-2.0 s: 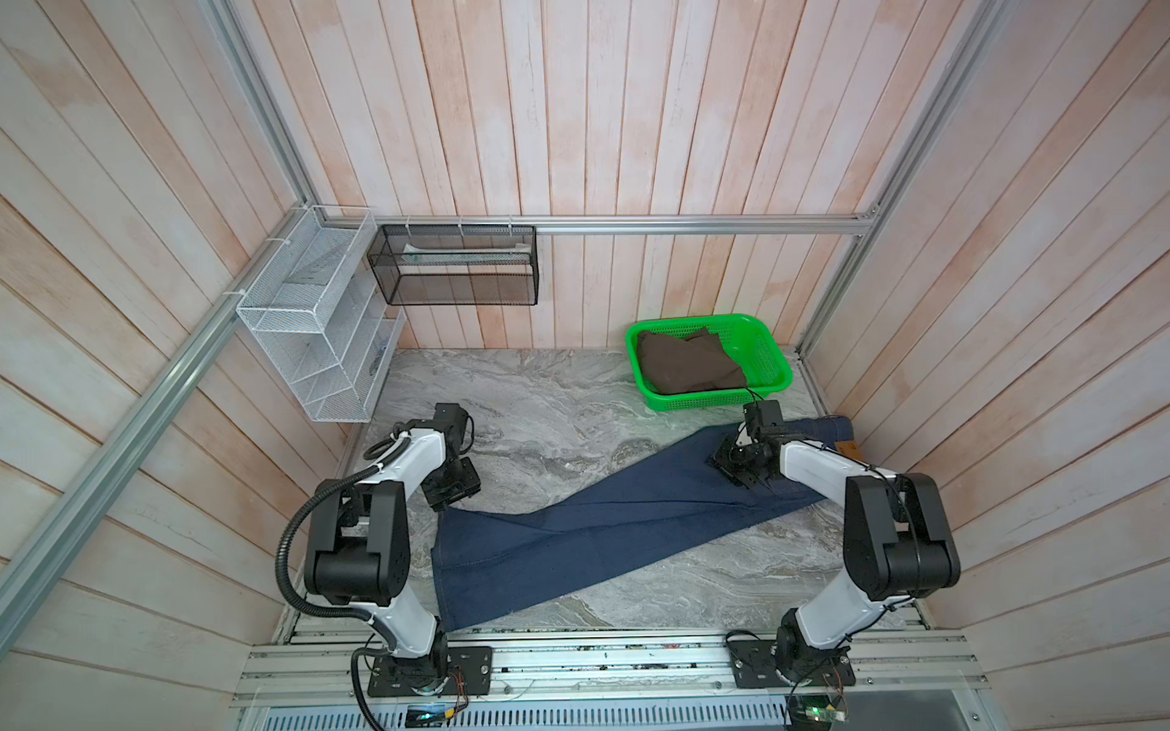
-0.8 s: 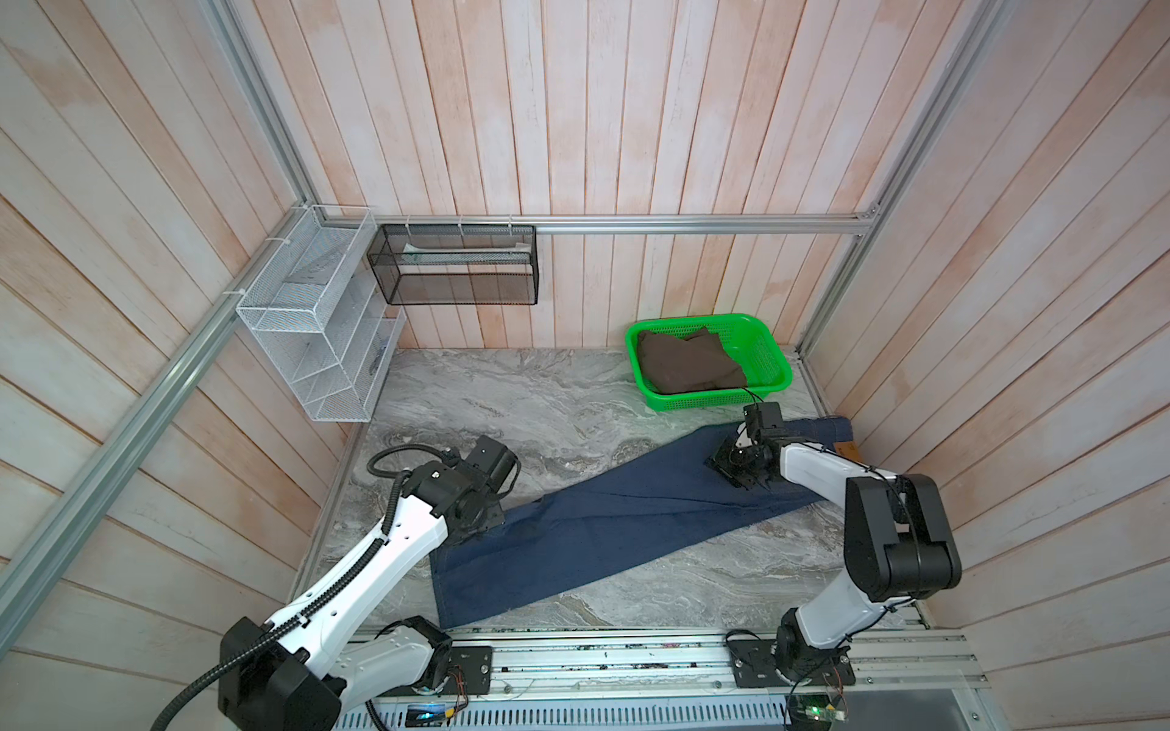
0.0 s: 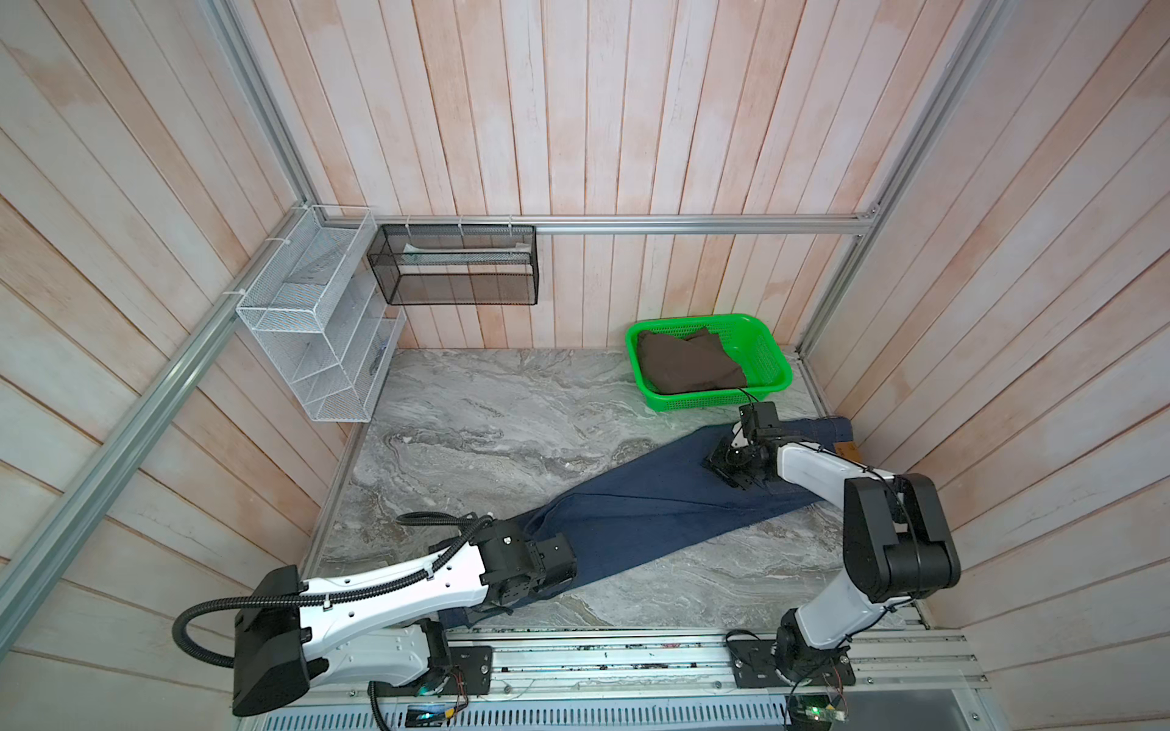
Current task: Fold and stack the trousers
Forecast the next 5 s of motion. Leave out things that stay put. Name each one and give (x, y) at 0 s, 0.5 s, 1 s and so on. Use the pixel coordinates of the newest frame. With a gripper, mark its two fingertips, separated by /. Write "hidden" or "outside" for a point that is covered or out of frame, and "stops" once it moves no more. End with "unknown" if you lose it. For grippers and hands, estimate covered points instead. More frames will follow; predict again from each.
robot's left gripper: (482, 591)/(490, 587) (478, 607)/(503, 586) (482, 632)/(503, 609) (487, 656)/(511, 633) (491, 656)/(505, 642) (500, 635)/(500, 635) (456, 591)/(456, 590) (424, 567)/(424, 567) (425, 560)/(425, 560) stops
robot's right gripper: (701, 463)/(711, 471) (686, 458)/(696, 465) (684, 458)/(694, 465) (683, 459)/(693, 465) (682, 457)/(693, 464) (682, 458)/(692, 465) (690, 463)/(700, 470) (714, 471)/(724, 479) (691, 473)/(708, 485) (646, 521)/(663, 537) (643, 524)/(653, 537)

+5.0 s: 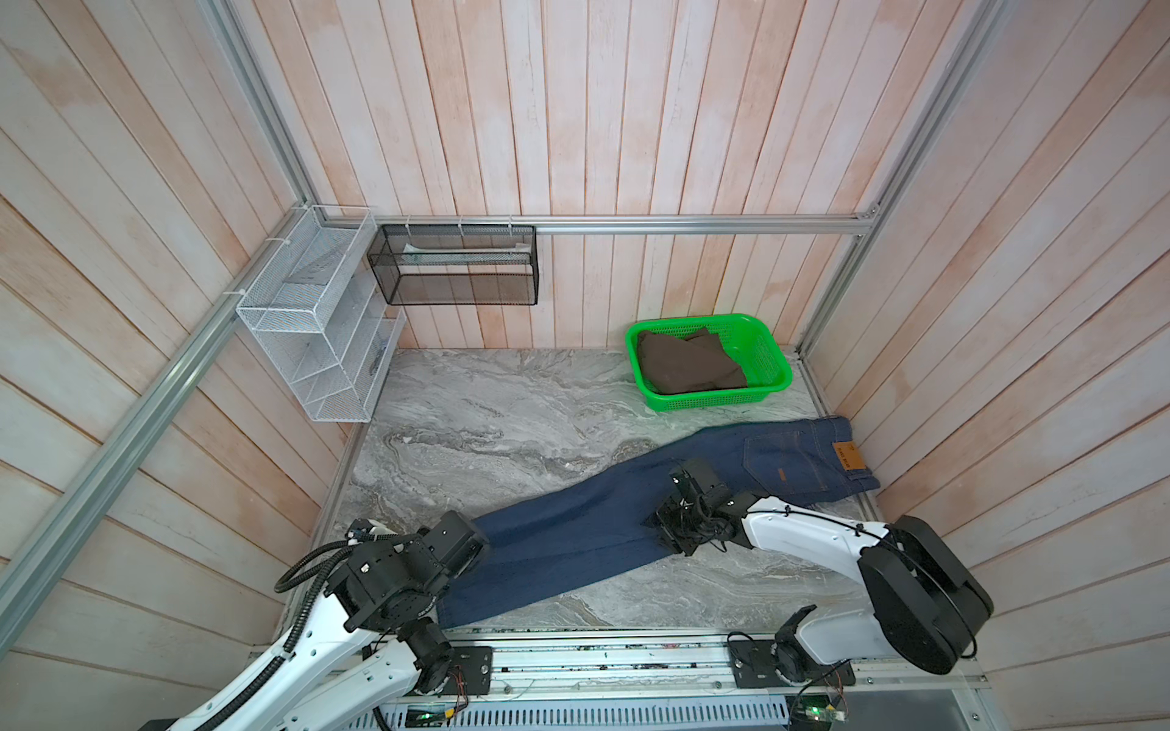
blue denim trousers: (649, 510) (649, 510) (649, 510) (649, 510) (649, 510) (649, 510) (649, 510) (649, 510) (645, 506) (636, 495) (634, 492)
robot's left gripper: (428, 552)/(428, 552) (428, 550)/(428, 550) (425, 550)/(425, 550) (424, 567)/(424, 567) (430, 576)/(430, 576) (428, 590)/(437, 577) (467, 557)/(480, 544) (490, 579)/(500, 569) (466, 564)/(475, 556) (442, 534)/(448, 529) (432, 515)/(437, 511)
robot's right gripper: (643, 524)/(654, 538) (645, 528)/(648, 533) (649, 519)/(649, 519) (664, 542)/(664, 542) (666, 553)/(666, 553) (657, 547)/(669, 558) (657, 498)/(675, 510) (714, 478)/(728, 491) (739, 461)/(758, 478) (748, 472)/(765, 486) (775, 475)/(791, 490)

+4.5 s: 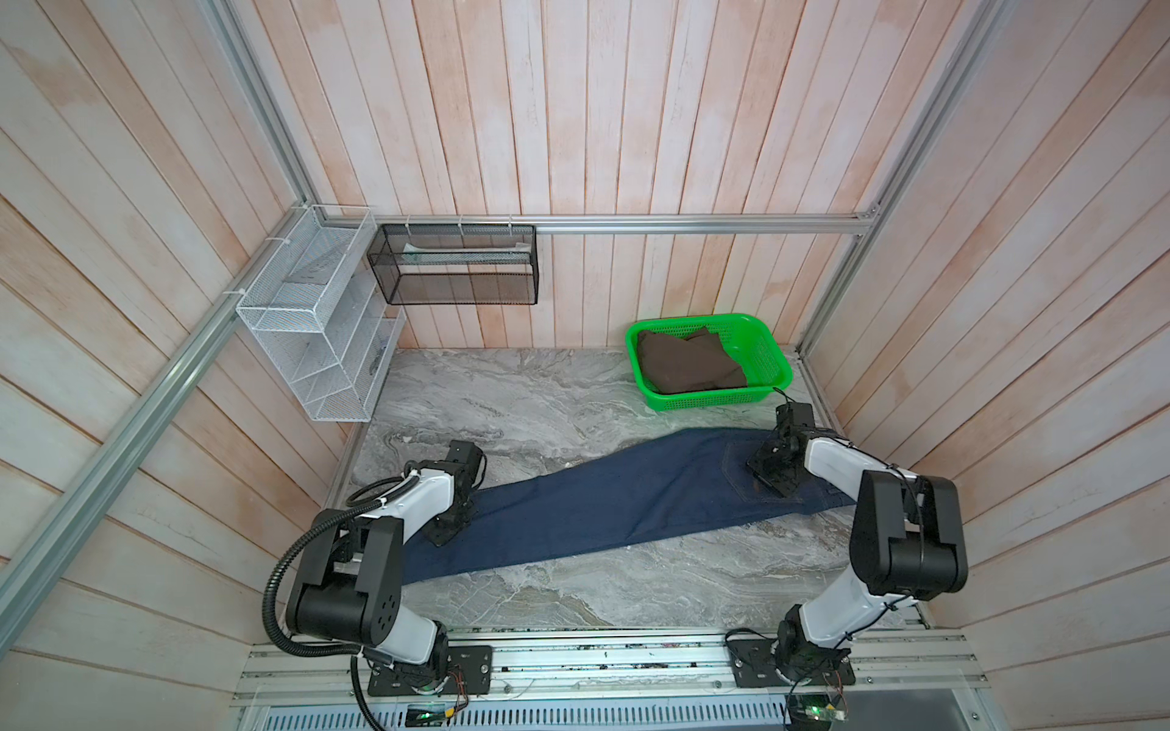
blue denim trousers: (636, 495) (634, 492) (631, 489) (629, 487) (627, 485) (627, 484) (630, 484) (624, 483) stops
robot's left gripper: (442, 534)/(448, 529) (432, 515)/(437, 511) (425, 500)/(432, 495) (422, 483)/(438, 471) (457, 521)/(469, 512) (430, 500)/(443, 490) (404, 480)/(422, 465) (398, 487)/(417, 473) (385, 473)/(408, 460) (367, 473)/(390, 459) (366, 477)/(399, 457)
robot's right gripper: (748, 472)/(765, 486) (775, 475)/(791, 490) (778, 482)/(794, 498) (743, 461)/(761, 474) (746, 464)/(763, 477) (749, 464)/(767, 478) (765, 467)/(782, 480) (752, 465)/(771, 478) (723, 470)/(743, 481) (720, 456)/(743, 466) (686, 477)/(707, 484)

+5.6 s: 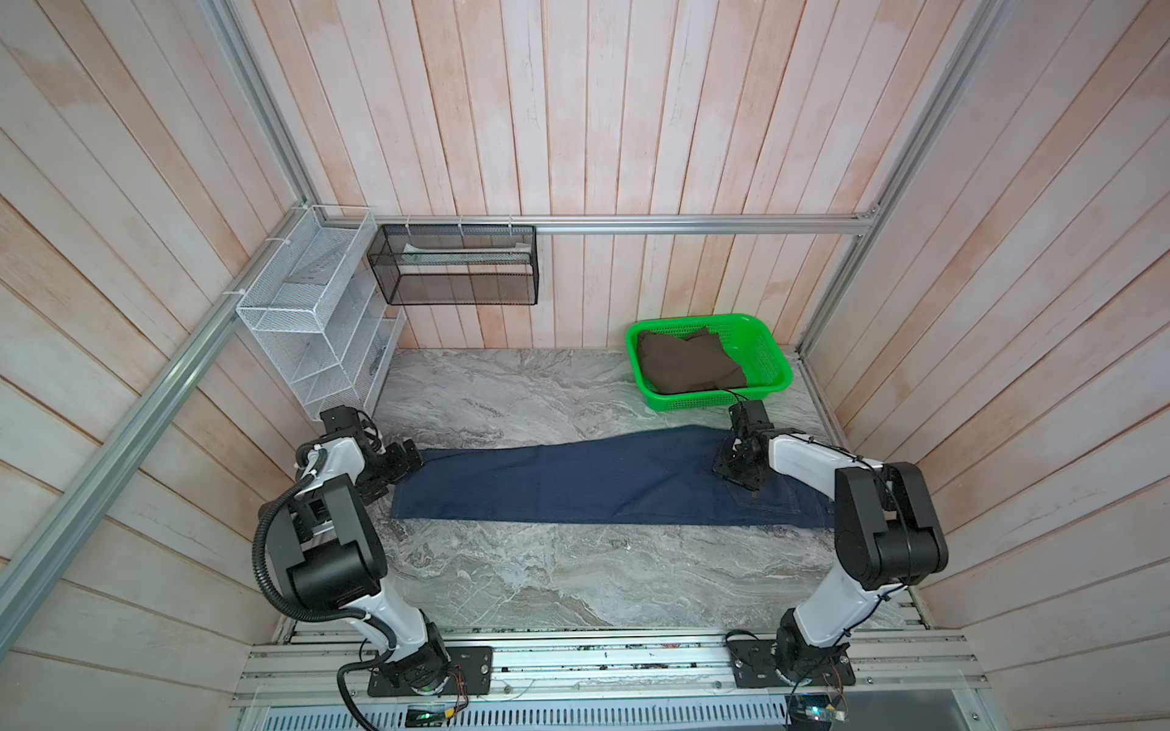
blue denim trousers: (633, 479) (633, 479) (634, 479) (632, 479) (624, 480) (615, 482) (634, 482) (647, 482) (653, 482) stops
robot's left gripper: (389, 488)/(425, 463) (405, 483)/(435, 461) (431, 479)/(453, 465) (439, 476)/(443, 473) (425, 460)/(426, 460) (403, 463)/(405, 462) (474, 451)/(476, 451) (545, 445)/(546, 445) (589, 446)/(590, 446) (601, 463)/(602, 463) (611, 463)/(612, 463)
robot's right gripper: (715, 471)/(736, 480) (715, 471)/(735, 480) (714, 472)/(734, 480) (712, 472)/(733, 480) (701, 473)/(721, 481) (674, 476)/(694, 482) (670, 474)/(692, 481) (672, 468)/(694, 475) (687, 468)/(708, 476) stops

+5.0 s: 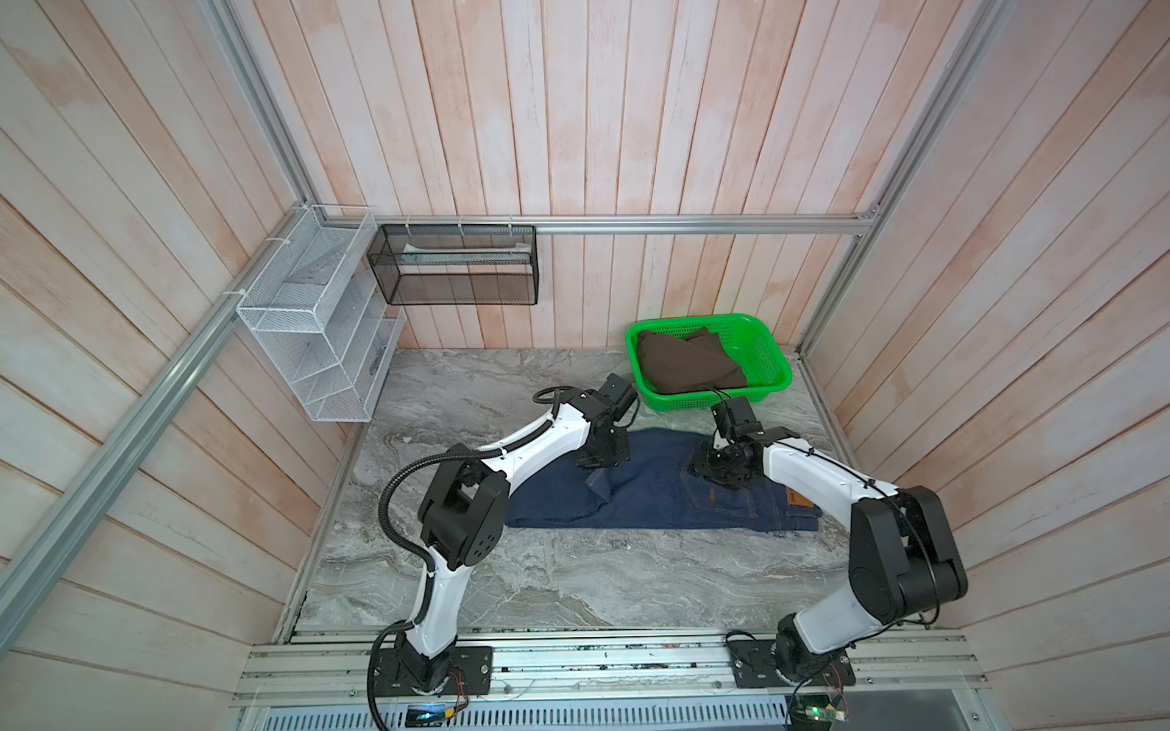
blue denim trousers: (658, 482) (658, 482) (658, 482) (658, 482) (658, 482) (658, 482) (633, 482) (584, 485) (557, 486) (561, 486) (582, 487)
robot's left gripper: (610, 464)/(614, 463) (615, 443)/(646, 439) (534, 484)/(563, 473) (500, 480)/(531, 468) (510, 492)/(536, 480) (519, 488)/(526, 485) (492, 485)/(492, 485) (443, 484)/(444, 484) (416, 484)/(417, 484) (423, 474)/(423, 474) (505, 462)/(506, 462)
robot's right gripper: (689, 469)/(711, 477) (693, 452)/(716, 460) (639, 463)/(659, 467) (641, 480)/(661, 484) (642, 485)/(661, 488) (641, 485)/(659, 489) (641, 478)/(662, 482) (687, 458)/(708, 466) (693, 472)/(715, 481) (690, 481)/(703, 487) (686, 482)/(693, 485)

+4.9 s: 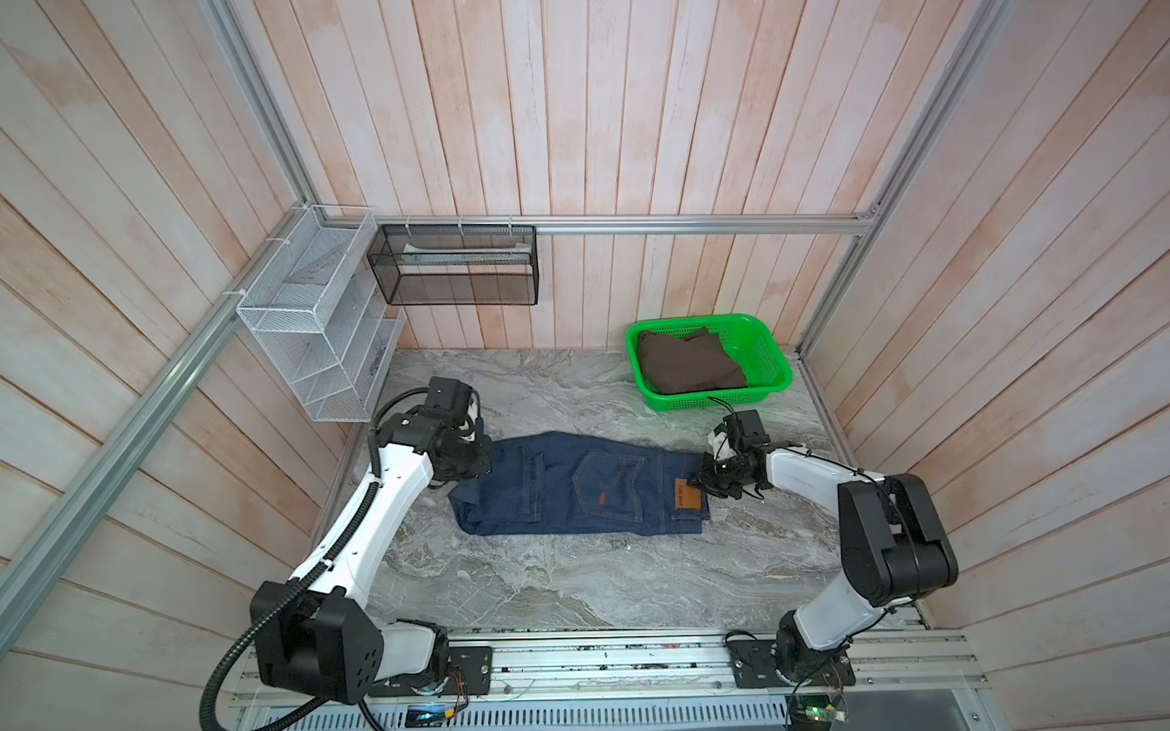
blue denim trousers: (576, 486) (597, 488) (614, 488) (620, 488) (625, 488) (628, 489) (631, 490) (633, 490) (633, 490) (640, 483) (660, 476)
robot's left gripper: (482, 465)/(482, 465) (581, 469)/(582, 469) (643, 482)/(643, 482) (667, 489)/(668, 489) (683, 483)/(683, 483) (684, 488)/(685, 488) (689, 492)/(692, 492) (704, 489)/(730, 490) (629, 463)/(654, 460) (593, 470)/(618, 464) (588, 478)/(613, 473)
robot's right gripper: (687, 482)/(694, 485) (683, 482)/(690, 485) (684, 482)/(692, 486) (684, 482)/(693, 486) (685, 482)/(693, 486) (684, 480)/(698, 487) (704, 474)/(720, 483) (711, 467)/(728, 477) (680, 472)/(697, 480) (684, 459)/(684, 459) (712, 454)/(712, 454)

